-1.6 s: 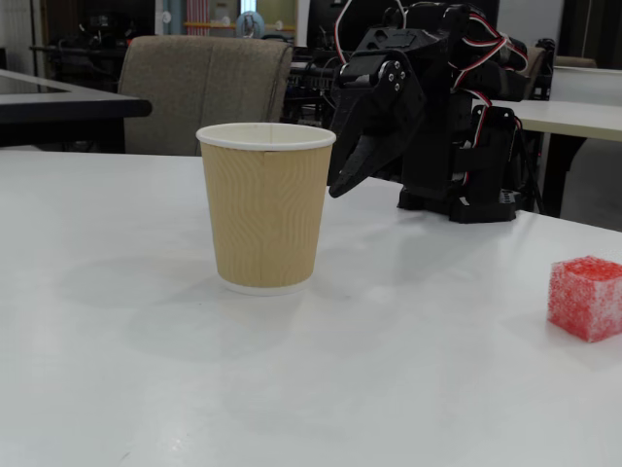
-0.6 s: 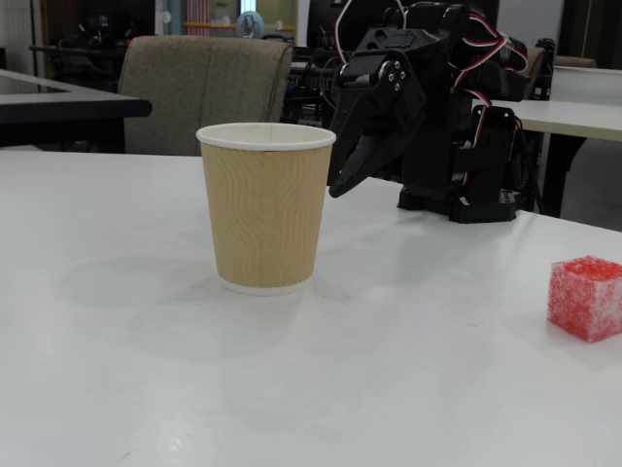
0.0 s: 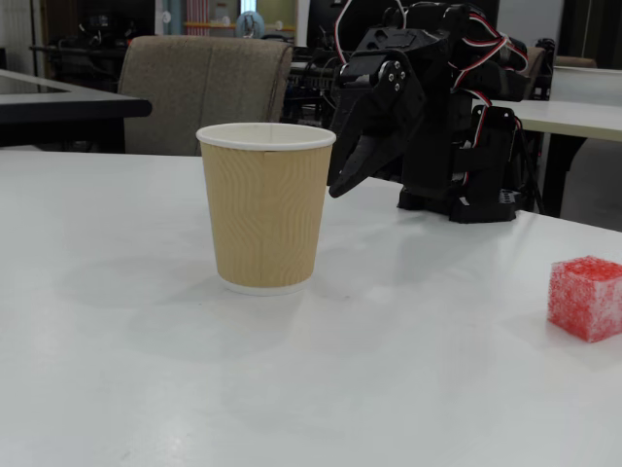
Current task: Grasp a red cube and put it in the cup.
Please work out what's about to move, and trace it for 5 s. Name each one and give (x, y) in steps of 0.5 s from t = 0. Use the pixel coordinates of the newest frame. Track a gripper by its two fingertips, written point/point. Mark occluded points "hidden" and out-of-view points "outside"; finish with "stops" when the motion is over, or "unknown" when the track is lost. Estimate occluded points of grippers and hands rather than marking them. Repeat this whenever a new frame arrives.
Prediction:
red cube: (589, 298) (589, 298) (589, 298) (589, 298) (589, 298) (589, 298) (589, 298) (589, 298) (592, 300) (600, 306) (601, 306)
black robot gripper: (328, 185)/(333, 196) (360, 199)/(376, 206) (393, 213)/(418, 217) (424, 227)/(455, 229) (453, 244)/(484, 245) (482, 260)/(513, 261) (489, 248)/(532, 249) (499, 255)/(557, 253) (501, 285)/(586, 279) (490, 293)/(603, 289) (438, 304)/(550, 306)

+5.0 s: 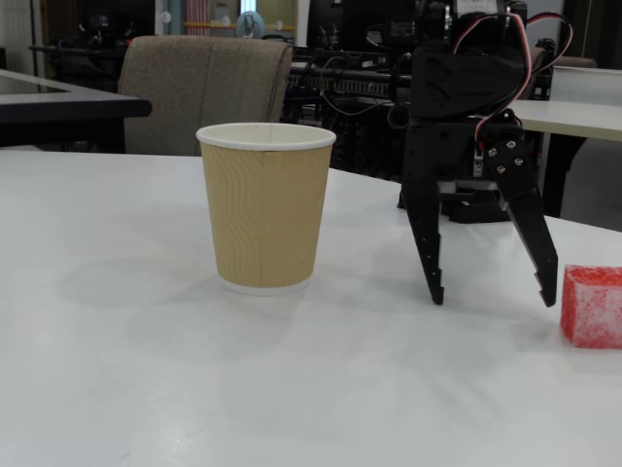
red cube: (601, 306) (601, 306) (601, 306) (597, 308) (588, 310) (573, 306) (535, 273) (518, 226) (508, 193) (505, 153) (496, 92)
black robot gripper: (438, 304)/(550, 306) (478, 310)/(578, 308) (518, 317)/(605, 311) (538, 325)/(620, 318) (530, 335)/(620, 329) (518, 337)/(614, 332) (494, 302)/(574, 304) (483, 254)/(556, 256) (474, 225)/(548, 224) (472, 189)/(550, 185) (461, 123)/(544, 118)

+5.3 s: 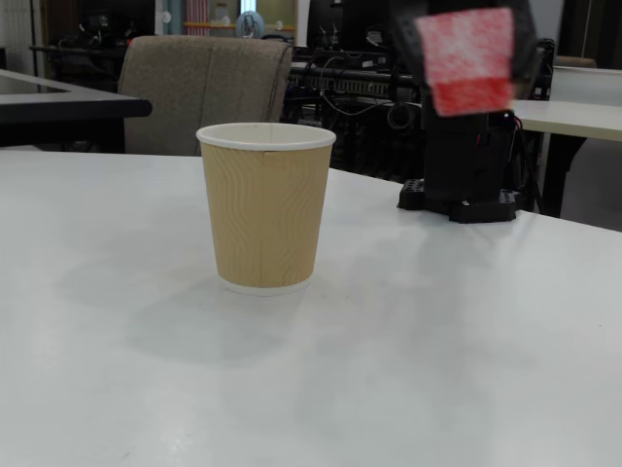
red cube: (467, 60) (417, 44) (366, 28) (315, 12) (287, 19) (269, 11) (267, 3) (274, 23) hidden hidden hidden
black robot gripper: (431, 86)/(515, 81) (383, 64)/(454, 57) (335, 43)/(393, 33) (287, 21)/(332, 10) (259, 30)/(298, 24) (240, 22)/(274, 18) (236, 15)/(269, 9) (236, 21)/(283, 13) (230, 35)/(297, 18) (250, 53)/(315, 35) (282, 73)/(342, 59)

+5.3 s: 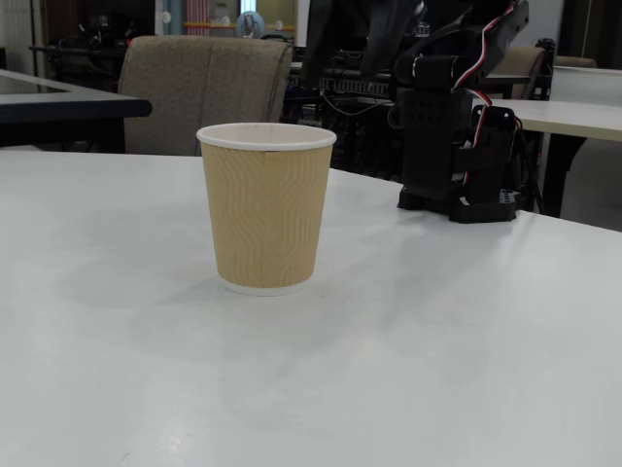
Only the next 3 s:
black robot gripper: (306, 87)/(366, 78) (352, 125)/(358, 130) (364, 187)/(368, 194) (353, 208)/(357, 217) (330, 197)/(334, 206) (324, 192)/(328, 200) (325, 192)/(329, 201)

